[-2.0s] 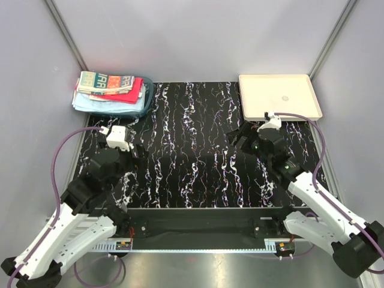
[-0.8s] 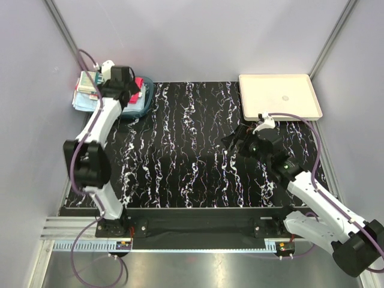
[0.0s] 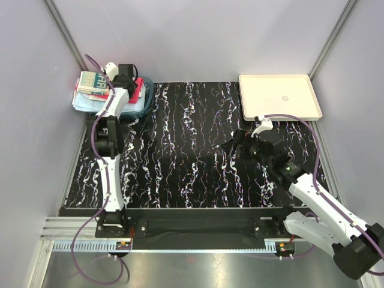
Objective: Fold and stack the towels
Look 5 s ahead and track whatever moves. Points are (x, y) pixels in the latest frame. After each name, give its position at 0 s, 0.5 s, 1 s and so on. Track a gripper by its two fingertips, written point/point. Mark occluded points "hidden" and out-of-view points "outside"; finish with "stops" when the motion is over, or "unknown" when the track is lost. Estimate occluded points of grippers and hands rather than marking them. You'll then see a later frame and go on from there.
patterned rabbit-print towel: (106, 83) (110, 85) (117, 88) (121, 91) (124, 95) (138, 98) (160, 100) (188, 121) (215, 158) stops
robot's left gripper: (122, 94)/(128, 87) (121, 82)/(121, 81) (126, 73)/(127, 72) (132, 91)/(145, 82) (132, 92)/(146, 83) (140, 95)/(140, 95) (144, 81)/(145, 80) (193, 122)/(208, 123) (183, 147)/(199, 147) (180, 146)/(191, 146) (187, 150)/(192, 150)
robot's right gripper: (222, 146)/(239, 148) (221, 146)/(239, 148) (220, 147)/(237, 150) (220, 149)/(237, 152) (221, 151)/(238, 153) (221, 151)/(238, 154) (221, 152)/(239, 155) (231, 145)/(250, 149) (233, 154)/(251, 159) (234, 170)/(244, 175) (232, 172)/(240, 177)

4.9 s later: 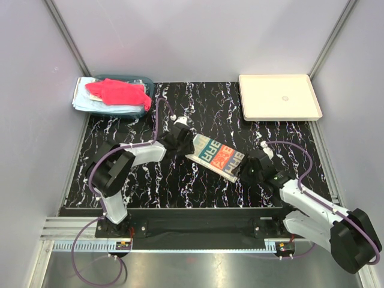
robot's left gripper: (186, 149)/(194, 149) (186, 155)/(186, 155) (185, 163)/(189, 163) (181, 164)/(187, 164) (182, 165)/(188, 165) (184, 166)/(187, 166) (184, 166)/(185, 166) (183, 166)/(183, 166) (180, 163)/(183, 164) (177, 164)/(186, 164) (178, 169)/(187, 169)
robot's right gripper: (232, 171)/(241, 176) (229, 173)/(237, 178) (232, 171)/(241, 176) (233, 173)/(243, 177) (233, 173)/(242, 177) (232, 172)/(241, 176) (233, 173)/(239, 175) (236, 174)/(236, 174) (235, 167)/(235, 167) stops

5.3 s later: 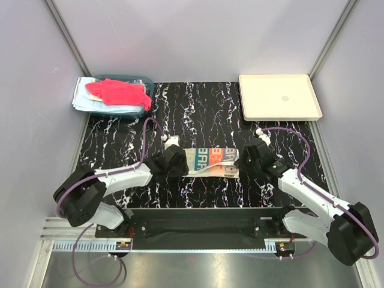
patterned rabbit-print towel: (211, 163) (210, 163) (210, 160) (202, 114) (198, 104) (200, 135) (202, 136) (173, 149) (160, 150) stops
robot's left gripper: (180, 169)/(188, 169) (182, 169)/(183, 169) (181, 161)/(181, 161) (181, 83)/(181, 83) (173, 110)/(173, 110) (177, 138)/(177, 138) (165, 118)/(165, 118) (166, 89)/(166, 89) (164, 125)/(164, 125) (163, 129)/(163, 129) (163, 129)/(163, 129)
robot's right gripper: (235, 164)/(235, 164) (235, 164)/(235, 164) (236, 154)/(236, 154) (224, 85)/(224, 85) (231, 107)/(231, 107) (236, 132)/(236, 132) (256, 103)/(256, 103) (223, 83)/(223, 83) (203, 129)/(204, 129) (187, 146)/(191, 146) (191, 148)/(196, 147)

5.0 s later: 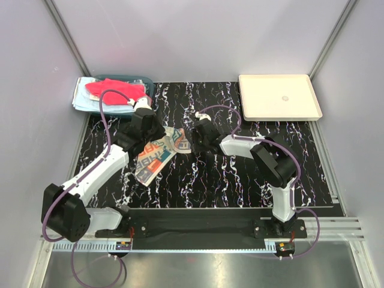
patterned rabbit-print towel: (160, 152) (160, 152) (160, 152) (166, 150) (181, 143) (194, 140) (196, 142) (194, 136) (193, 128) (194, 128) (194, 133)
robot's left gripper: (163, 129)/(163, 129) (163, 129)/(163, 129) (163, 129)/(163, 129) (163, 129)/(163, 129) (162, 116)/(162, 116) (152, 112)/(152, 112) (154, 111)/(154, 111) (166, 81)/(166, 81) (170, 82)/(170, 82) (171, 115)/(171, 115) (171, 132)/(171, 132)
robot's right gripper: (191, 148)/(196, 147) (185, 150)/(190, 149) (189, 149)/(189, 149) (200, 142)/(200, 142) (216, 111)/(216, 111) (237, 98)/(237, 98) (243, 102)/(243, 102) (216, 80)/(216, 80) (223, 83)/(223, 83) (223, 115)/(223, 115) (219, 134)/(219, 134)

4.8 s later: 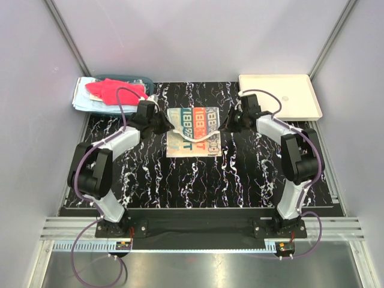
patterned rabbit-print towel: (194, 132) (193, 134) (193, 136) (193, 139) (193, 140) (192, 141) stops
robot's left gripper: (173, 127)/(173, 127) (169, 138)/(169, 138) (167, 144)/(167, 144) (166, 150)/(166, 150) (167, 158)/(167, 158) (166, 161)/(168, 160) (158, 133)/(170, 129) (156, 125)/(164, 123) (156, 127)/(165, 125) (159, 122)/(166, 120) (162, 120)/(167, 119)
robot's right gripper: (219, 129)/(219, 129) (220, 137)/(220, 137) (220, 143)/(220, 143) (222, 146)/(222, 146) (221, 156)/(221, 156) (221, 158)/(222, 158) (214, 122)/(221, 124) (214, 118)/(220, 120) (214, 121)/(219, 122) (214, 119)/(217, 120) (215, 120)/(216, 120)

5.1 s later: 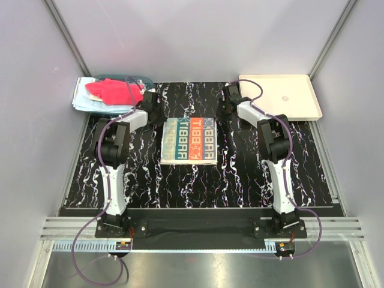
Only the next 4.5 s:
patterned rabbit-print towel: (189, 141) (189, 140) (189, 133) (189, 141) (188, 142) stops
robot's left gripper: (164, 120)/(166, 120) (166, 119)/(166, 119) (162, 111)/(162, 111) (160, 131)/(160, 131) (160, 138)/(160, 138) (160, 142)/(160, 142) (159, 147)/(160, 147) (155, 146)/(160, 144) (158, 133)/(164, 131) (167, 142)/(173, 141)
robot's right gripper: (215, 120)/(216, 120) (216, 119)/(216, 119) (218, 111)/(218, 111) (217, 132)/(217, 132) (217, 137)/(217, 137) (217, 141)/(217, 141) (217, 144)/(217, 144) (217, 148)/(222, 150) (211, 131)/(216, 133) (214, 146)/(219, 147)

